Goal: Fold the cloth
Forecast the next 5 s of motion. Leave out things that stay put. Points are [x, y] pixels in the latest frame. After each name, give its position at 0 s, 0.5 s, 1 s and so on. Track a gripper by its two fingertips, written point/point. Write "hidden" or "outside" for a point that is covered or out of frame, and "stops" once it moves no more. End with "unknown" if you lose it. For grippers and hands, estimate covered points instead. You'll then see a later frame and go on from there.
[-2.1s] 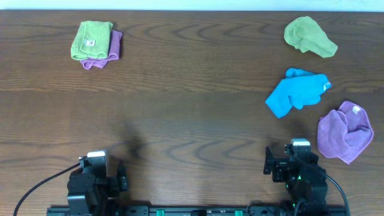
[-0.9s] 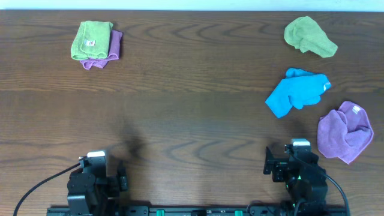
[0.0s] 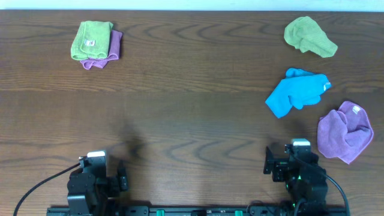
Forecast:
purple cloth with white tag: [344, 132] [344, 132] [344, 132] [344, 132] [343, 133] [331, 131] [290, 121] [249, 110] [223, 106] [214, 109] [209, 110]
robot's right gripper: [268, 148]/[299, 147] [286, 121]/[322, 128] [298, 100]/[331, 115] [323, 98]/[353, 116] [324, 111]/[350, 130] [333, 122]/[333, 122] [315, 128]/[315, 128] [255, 108]/[255, 108] [181, 96]/[207, 88] [208, 79]/[236, 74] [212, 84]/[233, 80]

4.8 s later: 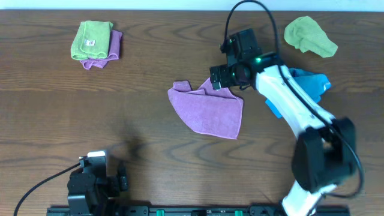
purple cloth with white tag: [209, 110] [209, 110] [209, 110] [211, 109] [213, 109] [226, 112] [234, 114] stops
robot's left gripper: [91, 164]/[122, 162] [91, 164]/[122, 162] [91, 164]/[122, 162] [91, 164]/[122, 162] [91, 164]/[122, 162] [91, 164]/[122, 162] [95, 159]/[126, 159] [111, 153]/[140, 157] [144, 127]/[162, 128] [174, 138]/[189, 134] [193, 143]/[209, 136]
robot's right gripper: [212, 80]/[236, 76] [211, 84]/[231, 81] [212, 85]/[226, 83] [218, 83]/[218, 83] [237, 78]/[237, 78] [272, 103]/[272, 103] [272, 100]/[284, 104] [245, 75]/[263, 77] [283, 86]/[298, 90] [290, 97]/[314, 105] [284, 98]/[315, 109]

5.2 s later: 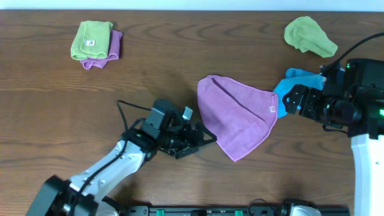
purple cloth with white tag: [236, 115] [236, 115] [236, 115] [236, 115] [236, 115] [236, 115] [236, 115] [226, 113] [206, 125] [197, 127] [196, 125]
robot's left gripper: [200, 149]/[216, 140] [215, 155]/[230, 142] [223, 160]/[238, 146] [224, 160]/[239, 145] [225, 157]/[240, 141] [236, 153]/[245, 142] [237, 150]/[238, 149] [210, 146]/[211, 146] [176, 154]/[177, 154] [166, 152]/[166, 152] [164, 148]/[165, 148]
robot's right gripper: [284, 98]/[315, 109] [284, 97]/[315, 108] [284, 97]/[315, 108] [284, 95]/[314, 106] [283, 95]/[313, 106] [282, 94]/[312, 105] [280, 96]/[309, 108] [265, 117]/[290, 128] [244, 115]/[261, 125] [220, 116]/[233, 123] [218, 117]/[230, 125]

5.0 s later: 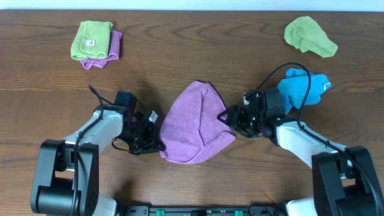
robot's right gripper: [218, 117]/[230, 125] [221, 110]/[235, 118] [213, 120]/[228, 127] [213, 126]/[227, 132] [216, 144]/[228, 149] [226, 151]/[247, 159] [229, 140]/[245, 156] [225, 139]/[237, 154] [226, 141]/[233, 151] [228, 148]/[233, 155] [225, 141]/[225, 141]

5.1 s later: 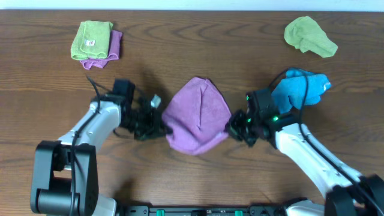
purple cloth with white tag: [196, 116] [200, 74] [203, 52] [204, 65] [198, 100] [192, 107] [192, 104] [194, 125] [192, 116] [192, 94] [192, 71]
robot's left gripper: [171, 130]/[171, 130] [167, 54]/[167, 54] [158, 42]/[158, 42] [160, 53]/[160, 52] [151, 93]/[152, 92] [152, 102]/[152, 102] [155, 92]/[156, 92] [150, 118]/[151, 118] [155, 109]/[156, 108] [159, 76]/[160, 76] [150, 37]/[150, 37]
robot's right gripper: [225, 127]/[225, 127] [235, 66]/[235, 66] [245, 41]/[245, 41] [249, 57]/[249, 57] [243, 103]/[243, 103] [241, 112]/[241, 112] [236, 96]/[236, 96] [241, 130]/[241, 130] [233, 103]/[233, 103] [222, 66]/[222, 66] [237, 22]/[237, 22]

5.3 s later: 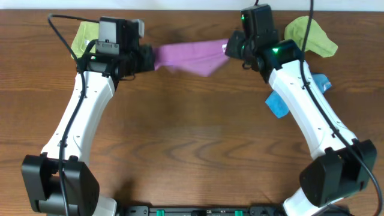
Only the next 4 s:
purple cloth with white tag: [192, 57] [191, 66] [190, 69] [188, 73] [186, 91] [185, 115] [187, 126] stops
robot's left gripper: [151, 61]/[152, 61] [151, 96]/[151, 96] [152, 56]/[153, 56] [148, 49]/[148, 49] [149, 94]/[150, 94] [152, 145]/[152, 145] [147, 148]/[155, 147] [141, 124]/[162, 123] [170, 118]/[170, 118]
robot's right gripper: [237, 47]/[237, 47] [230, 86]/[230, 86] [236, 48]/[236, 48] [232, 31]/[232, 31] [230, 72]/[230, 72] [230, 134]/[230, 134] [227, 132]/[245, 134] [209, 104]/[229, 105] [199, 96]/[216, 96]

